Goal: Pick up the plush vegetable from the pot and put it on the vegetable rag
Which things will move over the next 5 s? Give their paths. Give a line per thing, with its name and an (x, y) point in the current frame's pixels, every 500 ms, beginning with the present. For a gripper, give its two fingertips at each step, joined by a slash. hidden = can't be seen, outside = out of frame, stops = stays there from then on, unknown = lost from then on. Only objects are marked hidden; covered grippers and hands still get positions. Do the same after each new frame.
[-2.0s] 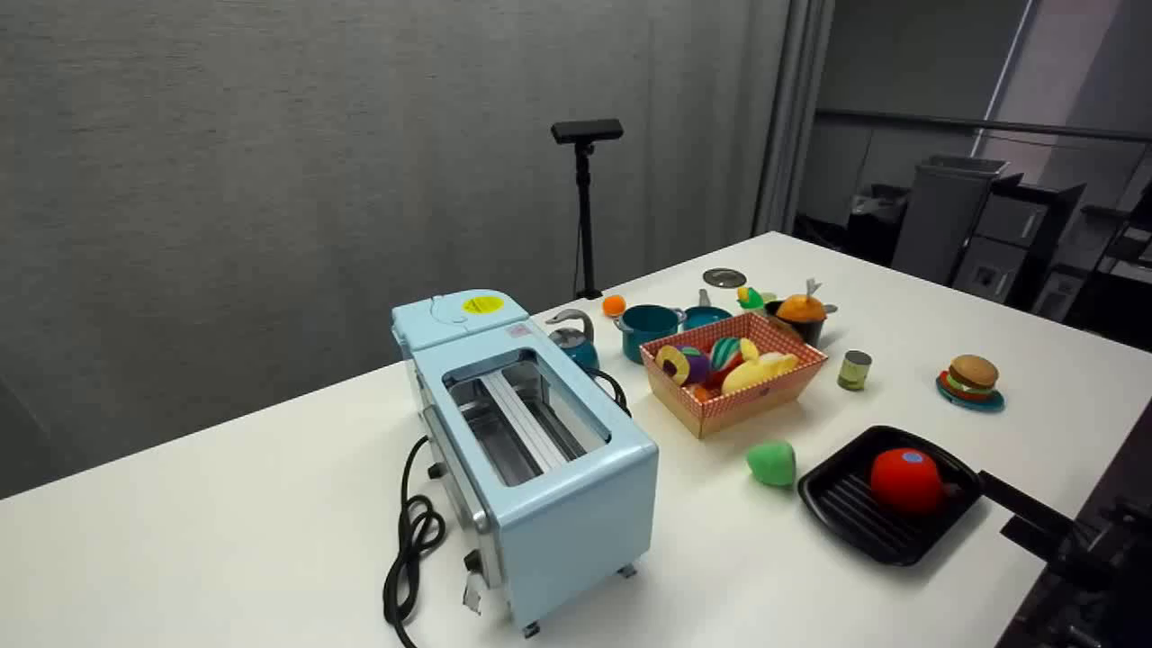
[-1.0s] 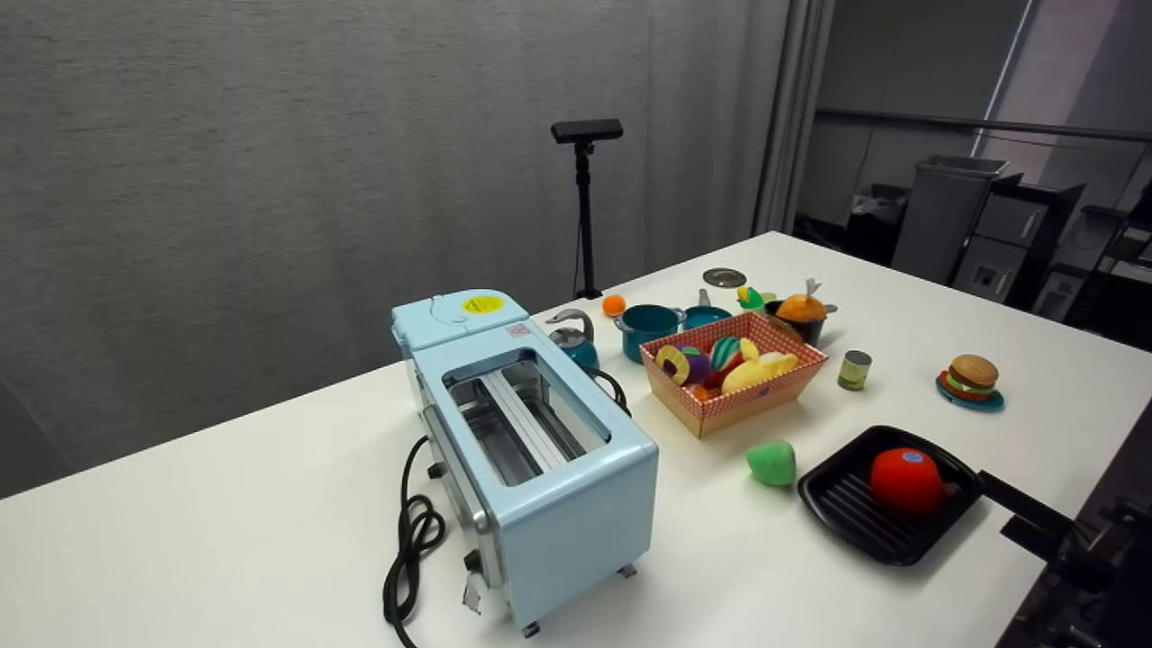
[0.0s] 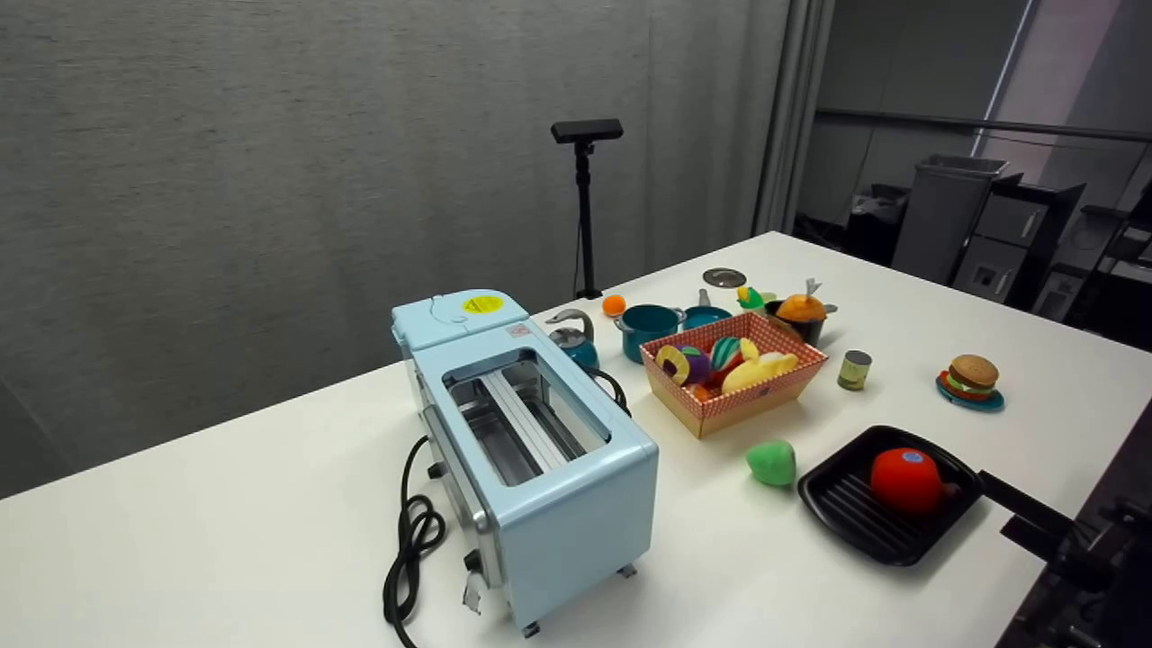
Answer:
gripper: (1147, 225)/(1123, 255) (1147, 225)/(1123, 255) (1147, 225)/(1123, 255) (1149, 224)/(1121, 253) outside/(1110, 265) (1107, 261)/(1048, 285) (1040, 263)/(981, 282) (992, 263)/(935, 280) (946, 255)/(892, 271) (916, 257)/(865, 273) (892, 259)/(842, 275)

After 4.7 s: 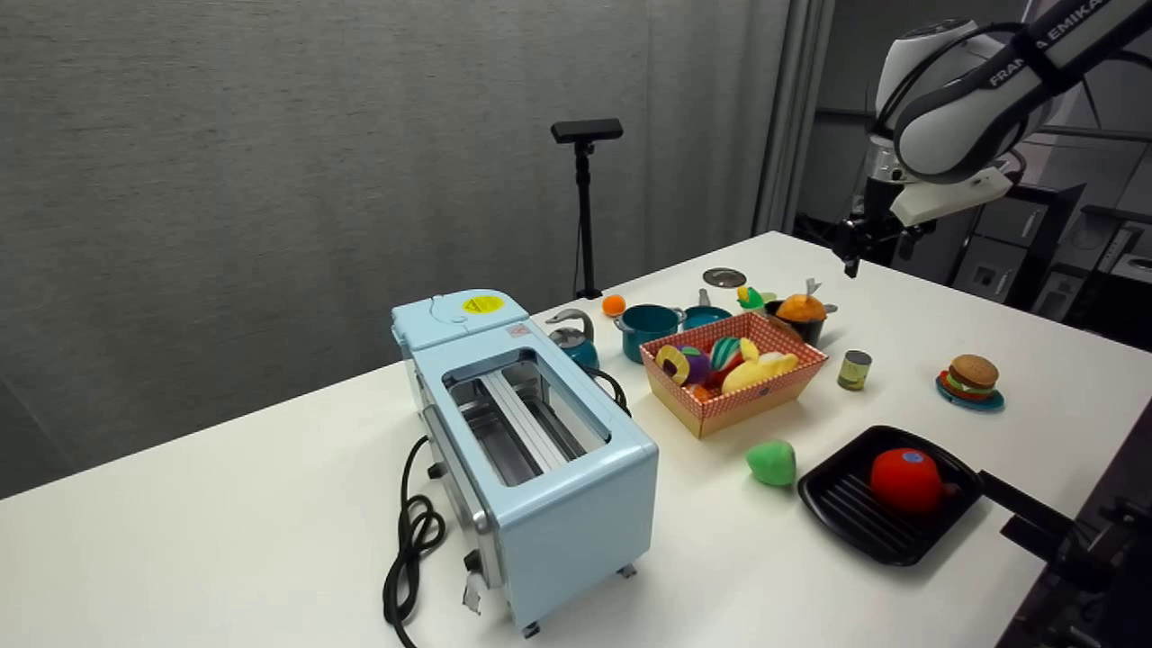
gripper: (902, 258)/(853, 274) (881, 265)/(832, 279) (863, 276)/(815, 287) (851, 265)/(802, 275) (845, 259)/(796, 266) (844, 265)/(797, 272) (841, 273)/(795, 280) (838, 288)/(793, 296) (839, 296)/(794, 306) (830, 303)/(800, 311) (815, 306)/(809, 307)

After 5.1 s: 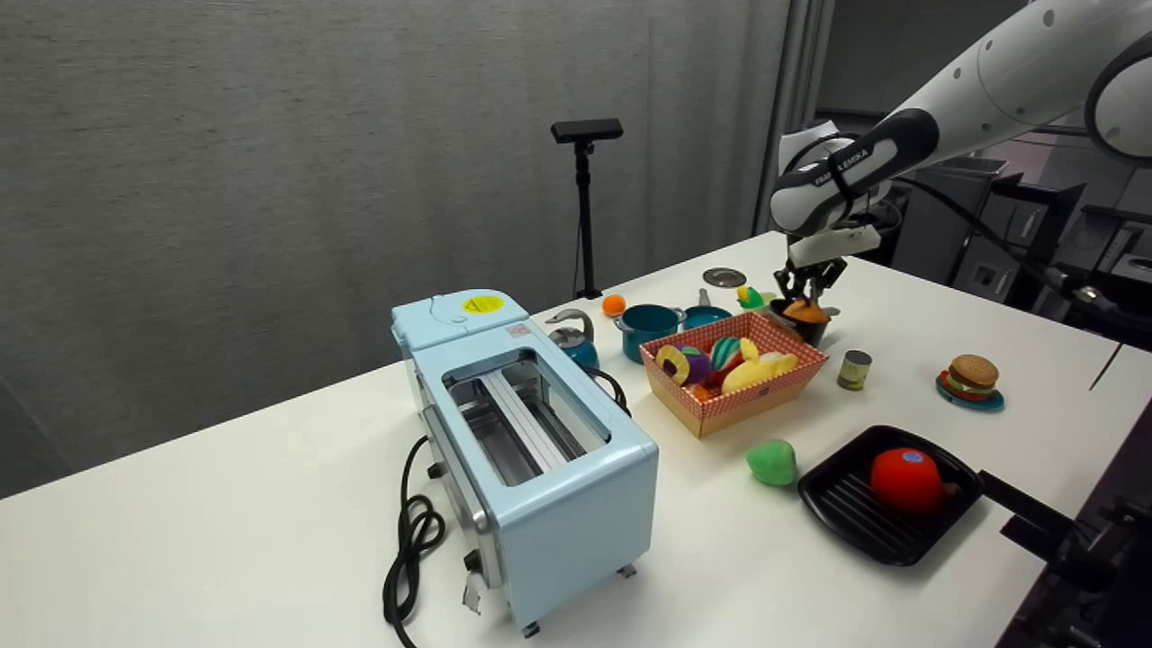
orange plush pineapple: (805, 317) (808, 312) (813, 308) (819, 307) (823, 307) (816, 312) (803, 320) (793, 327) (776, 319) (773, 329) (770, 340)
gripper: (815, 306)/(810, 307) (813, 297)/(809, 298) (828, 287)/(824, 288) (838, 281)/(834, 282) (845, 279)/(840, 281) (834, 282)/(830, 283) (822, 291)/(818, 293) (811, 298)/(807, 300) (794, 288)/(790, 290) (785, 264)/(780, 266) (795, 252)/(764, 267)

